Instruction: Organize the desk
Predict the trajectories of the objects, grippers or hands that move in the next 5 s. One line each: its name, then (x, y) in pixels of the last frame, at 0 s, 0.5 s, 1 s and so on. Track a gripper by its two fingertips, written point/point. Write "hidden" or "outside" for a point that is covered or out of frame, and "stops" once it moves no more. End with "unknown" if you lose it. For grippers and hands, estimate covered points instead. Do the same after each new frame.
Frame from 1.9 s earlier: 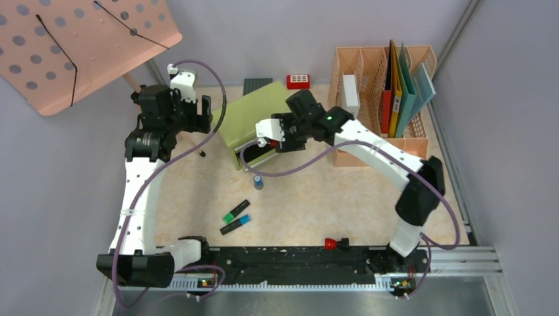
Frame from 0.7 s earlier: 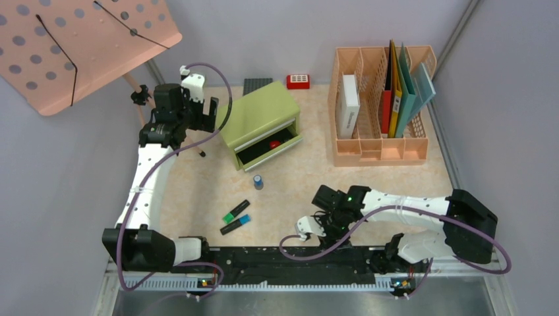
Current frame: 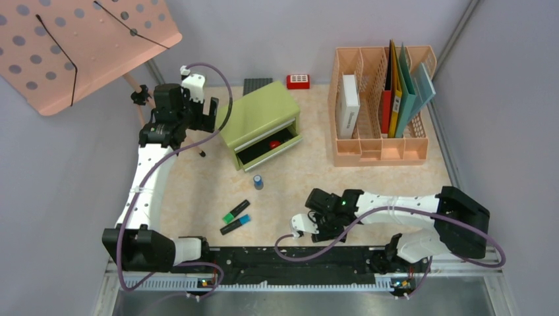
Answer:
robot's right gripper: (329, 237)/(326, 227) (303, 187)/(300, 177) (281, 152)/(276, 144) (277, 147)/(271, 140) (275, 145)/(268, 139) (276, 145)/(267, 138) (278, 146)/(268, 138) (278, 143)/(269, 134) (269, 147)/(266, 130) (271, 184)/(274, 173) (259, 190)/(264, 180)

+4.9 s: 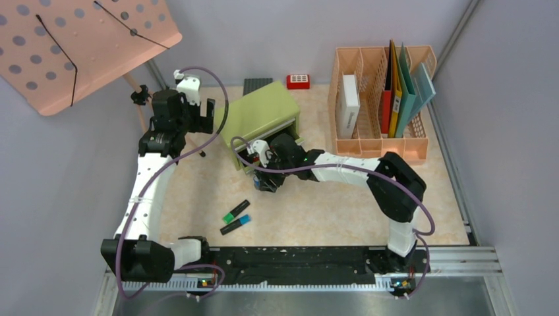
small blue and grey cylinder: (258, 182) (258, 182) (258, 182) (257, 184) (260, 170) (268, 146) (269, 142) (271, 144) (268, 148) (265, 151) (266, 152)
robot's right gripper: (260, 189)/(265, 179) (258, 189)/(264, 178) (255, 188)/(261, 180) (252, 184)/(255, 179) (256, 178)/(259, 173) (269, 133)/(272, 132) (267, 132)/(271, 131) (270, 137)/(273, 136) (271, 138)/(276, 135) (276, 137)/(282, 134) (275, 147)/(278, 143)

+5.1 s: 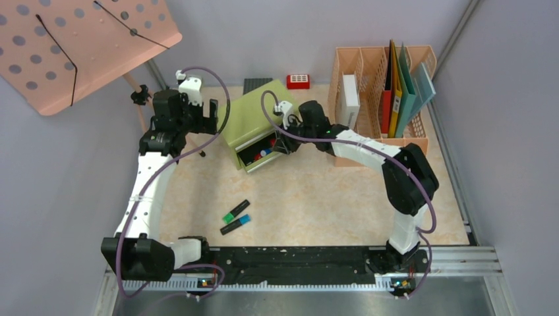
green drawer with dark interior: (266, 146) (266, 146) (266, 146) (266, 146) (266, 146) (266, 146) (264, 143) (261, 138) (259, 135) stops
robot's left gripper: (190, 114)/(216, 119) (181, 114)/(209, 117) (180, 114)/(208, 116) (181, 114)/(209, 116) (194, 107)/(220, 107) (215, 94)/(236, 92) (224, 98)/(243, 95) (230, 101)/(246, 98) (230, 100)/(246, 98) (228, 100)/(246, 99) (233, 98)/(250, 98)
robot's right gripper: (272, 149)/(275, 145) (265, 154)/(267, 151) (263, 152)/(265, 150) (262, 152)/(263, 150) (275, 158)/(277, 155) (286, 166)/(287, 163) (277, 158)/(279, 155) (268, 149)/(271, 146) (264, 142)/(270, 138) (273, 147)/(280, 145) (276, 128)/(279, 130)

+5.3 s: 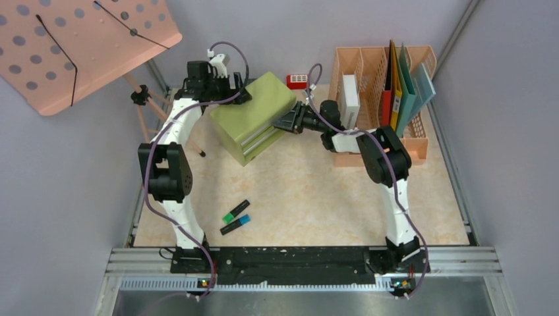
green drawer cabinet: (253, 118) (253, 118) (253, 118) (253, 118) (253, 119) (253, 123) (253, 126) stops
robot's left gripper: (235, 97)/(252, 98) (237, 96)/(254, 97) (238, 95)/(256, 97) (239, 95)/(257, 97) (240, 95)/(258, 98) (239, 101)/(256, 104) (239, 107)/(256, 109) stops

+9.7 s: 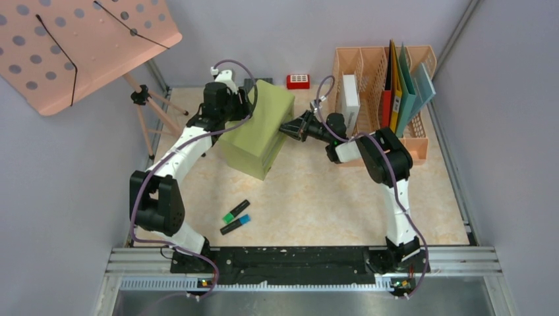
green drawer with green interior: (261, 132) (261, 132) (261, 132) (261, 132) (261, 132) (262, 132) (264, 133) (272, 135) (280, 137) stops
robot's left gripper: (240, 111)/(254, 109) (239, 110)/(253, 109) (238, 111)/(261, 115) (265, 118)/(287, 130) (259, 113)/(282, 124) (258, 112)/(279, 123) (258, 112)/(279, 123) (258, 113)/(279, 123) (258, 112)/(279, 123) (258, 112)/(280, 123) (253, 113)/(275, 127)
robot's right gripper: (277, 128)/(277, 129) (278, 128)/(278, 128) (278, 128)/(278, 128) (277, 128)/(278, 128) (277, 128)/(278, 128) (280, 129)/(280, 129) (283, 130)/(283, 130) (291, 133)/(292, 133) (299, 136)/(299, 136) (298, 136)/(302, 139) (302, 145)/(310, 143)

